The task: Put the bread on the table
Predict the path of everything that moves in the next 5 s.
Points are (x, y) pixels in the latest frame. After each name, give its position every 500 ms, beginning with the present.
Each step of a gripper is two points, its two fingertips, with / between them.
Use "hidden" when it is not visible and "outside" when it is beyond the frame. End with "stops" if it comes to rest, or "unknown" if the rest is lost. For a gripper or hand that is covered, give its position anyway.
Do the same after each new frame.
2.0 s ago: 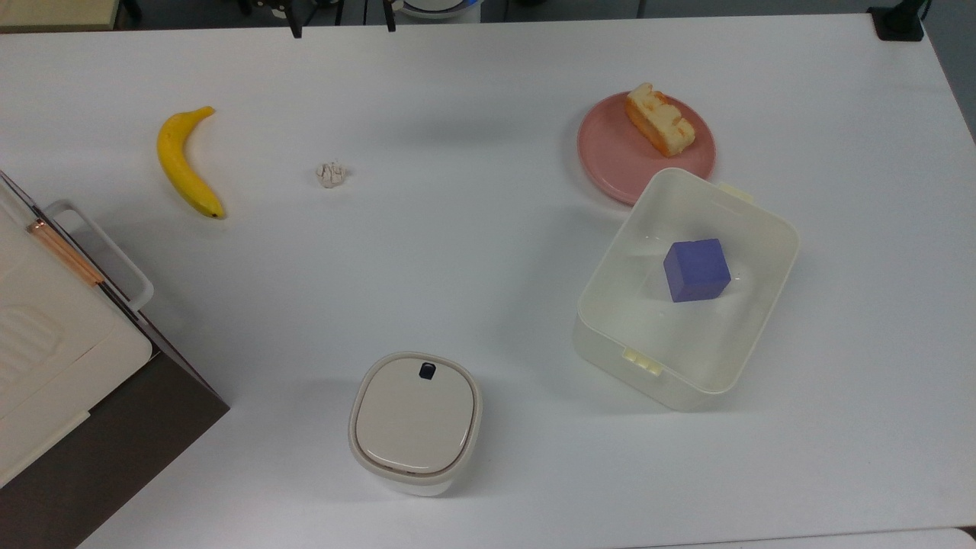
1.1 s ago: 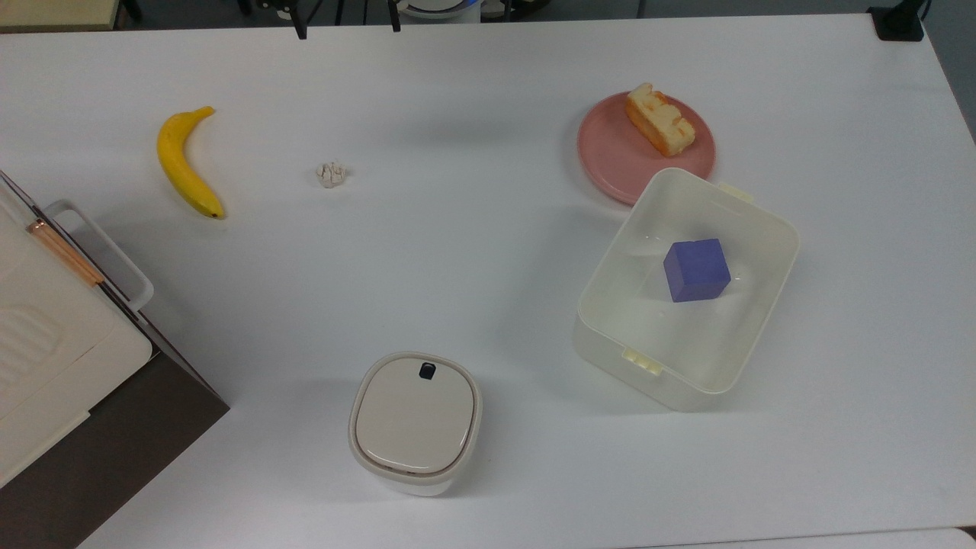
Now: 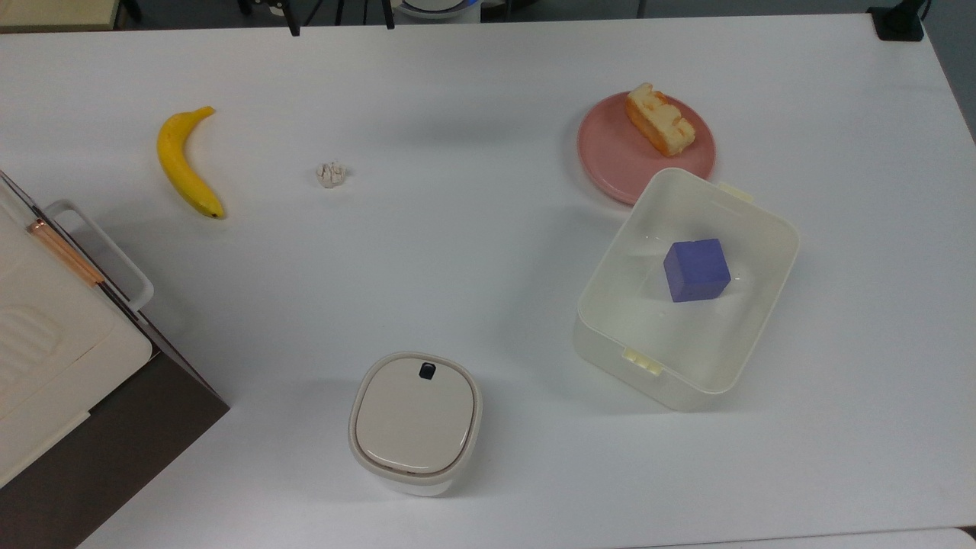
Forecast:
gripper: (299, 32)/(385, 25) (299, 32)/(385, 25) (299, 32)/(385, 25) (355, 39)/(440, 25) (499, 44)/(574, 17) (581, 33)/(648, 1) (643, 21)/outside (681, 20)/outside (672, 57)/(722, 22) (656, 85)/(702, 52) (641, 98)/(685, 67)

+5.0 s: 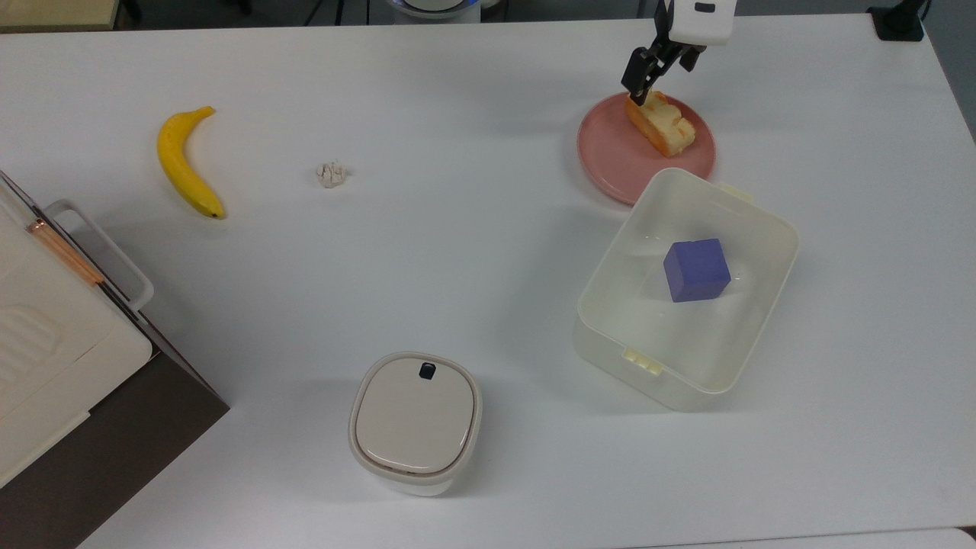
toasted bread piece: (660, 120) (660, 120) (659, 123) (654, 130) (661, 128) (681, 112) (703, 79) (635, 110) (488, 124) (446, 99) (439, 112)
gripper: (641, 99)/(685, 68) (630, 116)/(673, 85) (626, 122)/(667, 93) (638, 119)/(646, 113) (642, 117)/(647, 113) (668, 93)/(672, 90) (685, 60)/(689, 57) (614, 91)/(621, 89) (473, 105)/(481, 103) (425, 69)/(433, 67) (425, 77)/(433, 76)

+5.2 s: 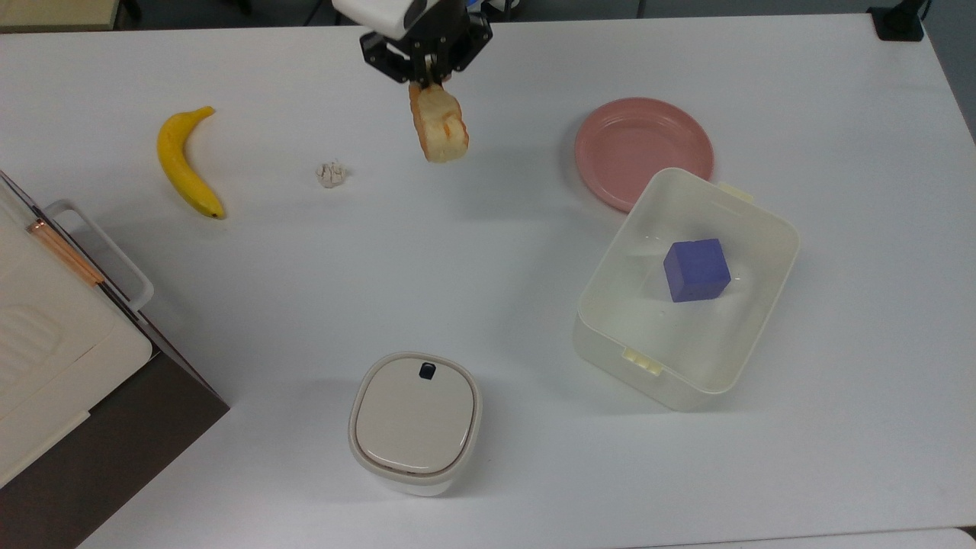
toasted bread piece: (438, 120) (436, 174) (440, 199) (434, 203) (426, 206) (436, 200) stops
gripper: (426, 97)/(434, 95) (426, 150)/(433, 149) (429, 177)/(436, 175) (426, 178)/(441, 174) (402, 179)/(467, 161) (402, 178)/(468, 162) (397, 148)/(472, 138) (334, 89)/(417, 87) (253, 43)/(337, 51) (206, 12)/(290, 24) (199, 13)/(286, 26)

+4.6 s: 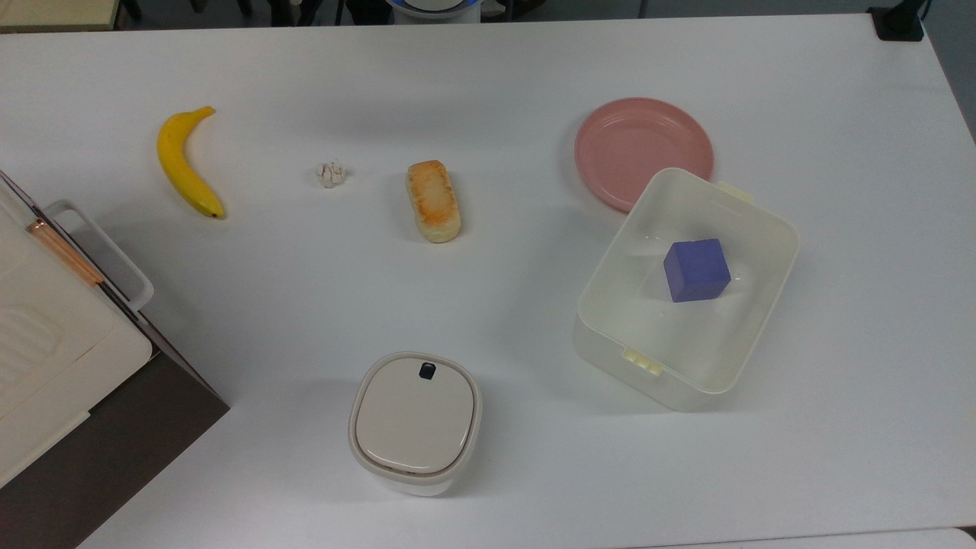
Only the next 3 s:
gripper: (205, 11)/(290, 24) (205, 13)/(292, 25) (281, 26)/(371, 28) (294, 28)/(384, 29) stops

